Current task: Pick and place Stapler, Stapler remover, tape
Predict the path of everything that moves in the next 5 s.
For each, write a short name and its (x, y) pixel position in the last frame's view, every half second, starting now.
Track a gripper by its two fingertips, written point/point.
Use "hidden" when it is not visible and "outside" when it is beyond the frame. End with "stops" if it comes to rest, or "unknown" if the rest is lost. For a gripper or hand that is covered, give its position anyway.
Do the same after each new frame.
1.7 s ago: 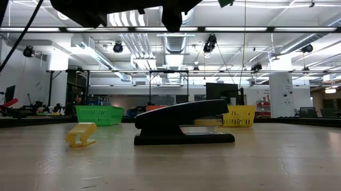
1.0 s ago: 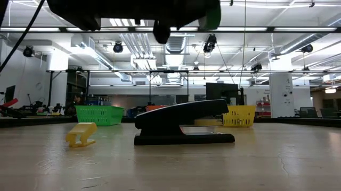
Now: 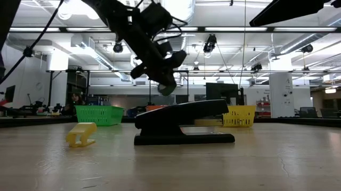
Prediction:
green tape roll: (167, 87) (164, 99) (163, 106) hidden hidden hidden hidden hidden hidden hidden hidden
robot's left gripper: (170, 84)/(173, 84) (165, 92)/(168, 91) (166, 101)/(168, 100) (164, 110)/(167, 109) (162, 109)/(169, 108) (172, 95)/(181, 92) (215, 49)/(223, 38) outside outside outside outside
robot's right gripper: (255, 25)/(251, 25) (255, 26)/(252, 27) (255, 26)/(252, 27) (255, 28)/(252, 28) (255, 28)/(252, 28) (265, 30)/(259, 32) (333, 55)/(300, 66) outside outside outside (316, 92)/(312, 93)

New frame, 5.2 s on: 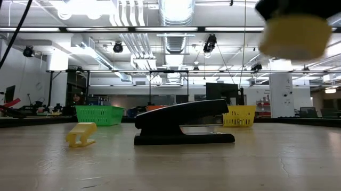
yellow tape roll: (296, 38) hidden hidden hidden hidden hidden (212, 14) (182, 67) (163, 92) (163, 101) (163, 106)
robot's left gripper: outside outside outside outside outside outside (209, 8)/(212, 7) (179, 70)/(182, 70) (166, 88)/(168, 87) (166, 100)/(169, 99) (165, 106)/(168, 105)
robot's right gripper: (279, 42)/(277, 43) outside outside outside outside outside outside (272, 16)/(267, 15) (272, 22)/(269, 21) stops

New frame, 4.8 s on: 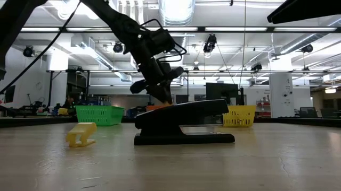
red tape roll: hidden hidden hidden hidden hidden hidden hidden hidden (12, 113) (102, 89) (164, 74)
robot's left gripper: (166, 102)/(168, 101) (162, 106)/(169, 104) (173, 86)/(181, 82) (170, 53)/(176, 42) (130, 47)/(127, 27) (59, 80)/(32, 64) (34, 72)/outside outside outside (138, 86)/(138, 84) (157, 50)/(160, 52)
robot's right gripper: (272, 22)/(269, 21) (272, 22)/(269, 21) (272, 24)/(270, 23) (272, 24)/(270, 24) (272, 24)/(270, 23) (271, 24)/(269, 23) (269, 26)/(268, 25) (269, 27)/(267, 27) (267, 27)/(266, 27) stops

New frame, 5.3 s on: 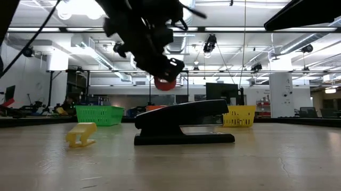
red tape roll: (165, 81) (169, 99) (169, 102) (169, 104) hidden hidden hidden hidden hidden hidden hidden
robot's left gripper: (159, 74)/(162, 75) (161, 95)/(165, 96) (161, 99)/(164, 100) (161, 100)/(165, 101) (158, 103)/(165, 105) (161, 98)/(172, 100) (162, 86)/(173, 87) (146, 98)/(151, 99) (84, 112)/(78, 109) outside outside

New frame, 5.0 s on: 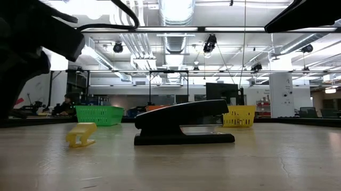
orange tape roll: hidden hidden hidden (2, 134) (16, 131) (53, 110) (96, 85) (139, 61) (156, 68) (164, 84) (166, 99)
robot's left gripper: outside outside outside (2, 133)/outside (25, 128)/(23, 130) (60, 119)/(59, 121) (111, 87)/(113, 88) (136, 50)/(140, 49) (144, 74)/(148, 73) (155, 80)/(159, 80) (157, 95)/(161, 95)
robot's right gripper: (266, 31)/(265, 30) (267, 33)/(266, 32) (267, 33)/(266, 33) (266, 34)/(265, 34) (265, 35)/(264, 34) (265, 36)/(265, 36) (266, 39)/(265, 38) stops

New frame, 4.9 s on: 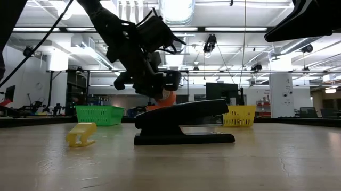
orange tape roll: (166, 98) (166, 102) (165, 105) (165, 105) (165, 105) (165, 105) (165, 105) (165, 105) hidden (165, 105) (165, 105)
robot's left gripper: (156, 95)/(160, 95) (158, 96)/(162, 97) (156, 93)/(166, 94) (168, 85)/(180, 83) (188, 84)/(200, 81) (200, 75)/(209, 66) (187, 88)/(195, 80) (178, 106)/(186, 102) (173, 111)/(180, 106) (165, 122)/(171, 120) (167, 118)/(172, 118)
robot's right gripper: (266, 40)/(265, 39) (266, 41)/(265, 40) (266, 38)/(265, 37) (273, 38)/(271, 38) (287, 45)/(284, 47) (296, 76)/(291, 76) (296, 80)/(296, 80) (292, 78)/(292, 78) (292, 81)/(292, 81) stops

